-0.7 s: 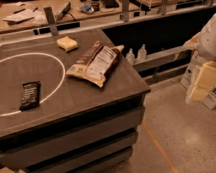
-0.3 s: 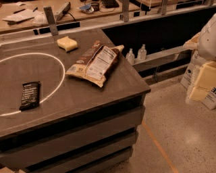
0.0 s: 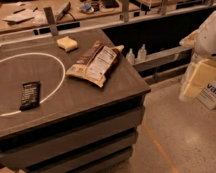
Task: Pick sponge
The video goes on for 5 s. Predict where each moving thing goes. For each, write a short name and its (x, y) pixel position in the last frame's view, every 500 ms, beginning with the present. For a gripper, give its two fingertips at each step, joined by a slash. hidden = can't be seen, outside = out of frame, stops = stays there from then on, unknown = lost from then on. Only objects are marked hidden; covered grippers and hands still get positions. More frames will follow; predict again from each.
robot gripper: (183, 99)/(180, 43) (159, 84)/(166, 34) (133, 69)/(147, 25) (112, 58)/(131, 19) (103, 55)/(122, 19) (93, 53)/(113, 20) (83, 52)/(104, 23) (74, 52)/(95, 27) (69, 52)/(89, 30) (65, 51)/(84, 31) (63, 50)/(80, 33)

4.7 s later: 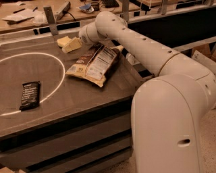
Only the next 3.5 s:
yellow sponge: (67, 44) (67, 44) (66, 44) (65, 44) (63, 41) (61, 37) (60, 35) (59, 33)
robot gripper: (64, 50)/(82, 31) (63, 49)/(78, 33) (62, 48)/(75, 35) (62, 46)/(70, 37) (62, 43)/(67, 35) (62, 40)/(65, 32) (62, 38)/(63, 28) (62, 35)/(62, 25)

